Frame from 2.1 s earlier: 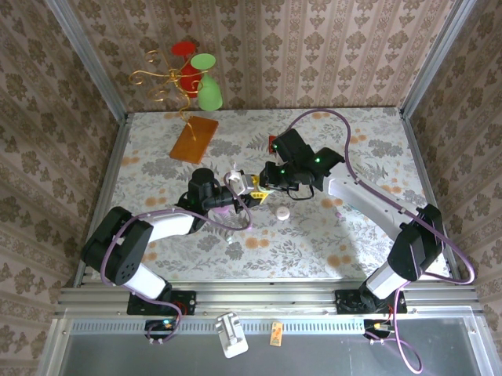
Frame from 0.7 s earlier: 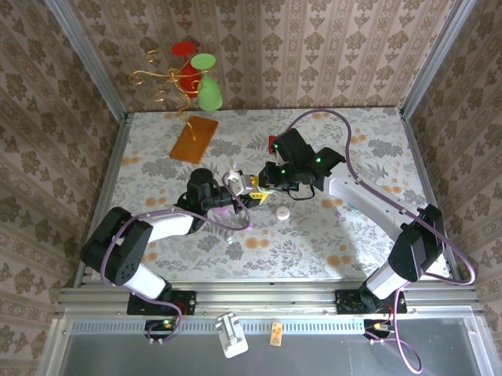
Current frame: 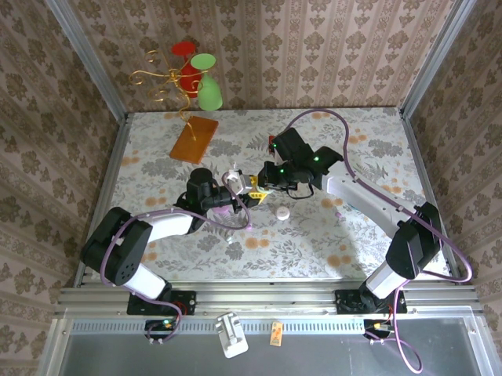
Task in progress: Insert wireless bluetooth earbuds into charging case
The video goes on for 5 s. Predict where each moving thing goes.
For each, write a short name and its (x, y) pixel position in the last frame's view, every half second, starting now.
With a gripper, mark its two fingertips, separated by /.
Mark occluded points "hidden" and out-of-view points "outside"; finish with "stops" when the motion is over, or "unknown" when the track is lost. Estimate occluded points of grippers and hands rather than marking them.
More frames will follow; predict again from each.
mint green charging case: (264, 186) (260, 184) (260, 183) (259, 183) (258, 183) (258, 183) (258, 182) (246, 178) (235, 173) (222, 168) (209, 160)
left gripper: (263, 181)/(267, 193) (259, 179)/(264, 193) (257, 179)/(262, 193) (256, 178)/(261, 192) (256, 178)/(261, 192) (256, 178)/(261, 192) (256, 177)/(261, 191) (244, 174)/(250, 188) (232, 171)/(239, 184) (219, 167)/(228, 179) (206, 162)/(216, 173)
right gripper: (261, 183)/(261, 187) (265, 179)/(265, 183) (268, 179)/(268, 183) (268, 180)/(268, 184) (265, 181)/(265, 185) (262, 181)/(262, 185) (261, 178)/(261, 182) (268, 182)/(268, 186) (274, 186)/(274, 191) (266, 200)/(267, 206) (236, 229)/(239, 236)

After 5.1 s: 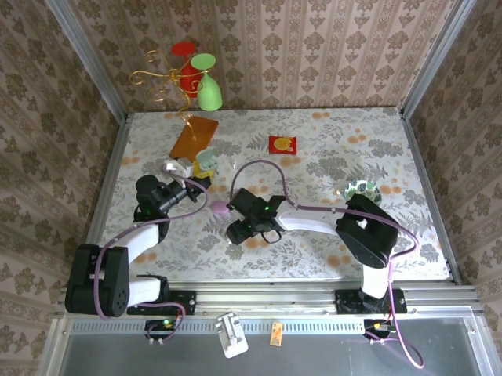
mint green charging case: (206, 159) (202, 156) (201, 154) (198, 153) (196, 152) (196, 152) (196, 152) (196, 153) (196, 153) (215, 164) (237, 178)
left gripper: (204, 161)/(213, 172) (200, 158)/(210, 168) (198, 157)/(209, 167) (196, 156)/(208, 165) (193, 154)/(206, 164) (193, 154)/(206, 164) (193, 154)/(206, 164) (193, 154)/(206, 164) (193, 154)/(206, 164) (212, 164)/(222, 175) (234, 177)/(242, 189)
right gripper: (230, 235)/(234, 242) (222, 237)/(229, 245) (230, 239)/(237, 246) (238, 233)/(245, 241) (233, 228)/(238, 235) (235, 228)/(239, 234) (236, 228)/(241, 234) (238, 228)/(242, 234) (241, 230)/(244, 235) (248, 211)/(250, 215) (247, 188)/(249, 192)

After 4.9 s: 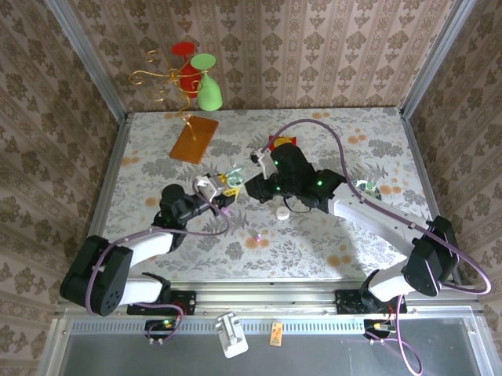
mint green charging case: (235, 177) (243, 180) (244, 179) (244, 178) (244, 178) (245, 176) (244, 172) (243, 168) (241, 164) (266, 153) (262, 158)
left gripper: (232, 176)/(240, 188) (240, 178)/(248, 191) (240, 177)/(248, 190) (240, 176)/(248, 189) (241, 175)/(249, 189) (240, 172)/(249, 186) (239, 168)/(249, 181) (237, 163)/(248, 175) (235, 159)/(248, 172) (225, 167)/(248, 191) (219, 186)/(232, 203)
right gripper: (248, 190)/(249, 193) (243, 184)/(245, 188) (241, 184)/(243, 188) (240, 184)/(241, 188) (241, 180)/(243, 185) (245, 174)/(246, 179) (249, 166)/(250, 171) (244, 161)/(249, 172) (242, 157)/(247, 171) (265, 146)/(271, 158) (262, 151)/(267, 162)

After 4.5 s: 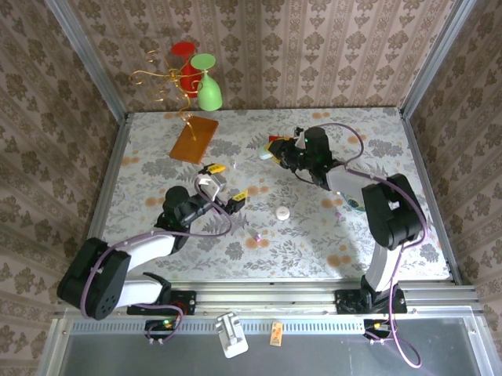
mint green charging case: (266, 153) (262, 158) (259, 163) hidden (260, 163) (260, 163) (260, 163) (260, 163) hidden hidden hidden
purple charging case: (221, 208) (221, 208) (221, 208) (221, 208) (221, 208) (228, 205) (240, 200) (252, 195) (255, 200) stops
left gripper: (225, 167)/(248, 191) (219, 186)/(232, 203) (210, 200)/(216, 212) (195, 195)/(199, 205) (186, 193)/(192, 203) (193, 192)/(201, 205) (207, 190)/(218, 208) (220, 187)/(235, 212) (244, 186)/(253, 216) (249, 190)/(254, 215) (253, 190)/(255, 212)
right gripper: (265, 146)/(271, 158) (262, 151)/(267, 162) (256, 159)/(260, 170) (235, 185)/(242, 197) (220, 199)/(228, 213) (224, 198)/(231, 213) (240, 193)/(242, 208) (256, 187)/(254, 204) (260, 189)/(256, 208) (258, 190)/(256, 209) (256, 190)/(254, 210)

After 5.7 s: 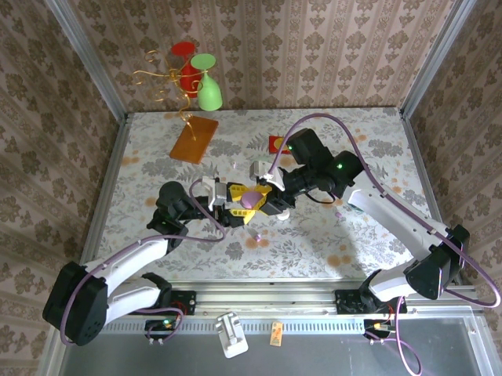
purple charging case: (251, 200) (252, 199) (253, 199) (254, 197) (254, 193) (245, 183) (245, 183) (238, 180) (233, 177) stops
left gripper: (253, 193)/(255, 210) (254, 194)/(255, 210) (254, 195)/(256, 210) (254, 194)/(256, 209) (253, 193)/(256, 208) (244, 183)/(248, 196) (244, 183)/(248, 196) (237, 180)/(242, 193) (232, 178)/(238, 191) stops
right gripper: (255, 189)/(253, 209) (257, 185)/(255, 205) (259, 182)/(258, 201) (262, 177)/(259, 198) (266, 171)/(260, 197) (300, 161)/(283, 176) (307, 186)/(307, 193) (289, 208)/(290, 214) (265, 223)/(267, 230) (254, 234)/(256, 241) (261, 231)/(263, 238)

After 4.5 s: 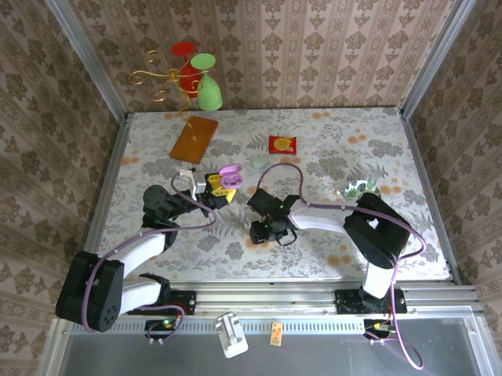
right gripper: (254, 234)/(256, 241) (261, 231)/(263, 238) (268, 227)/(270, 234) (275, 224)/(277, 231) (273, 224)/(274, 231) (271, 224)/(272, 230) (272, 224)/(274, 230) (276, 219)/(277, 224) (281, 218)/(282, 222) (275, 212)/(277, 216) (264, 201)/(265, 205)

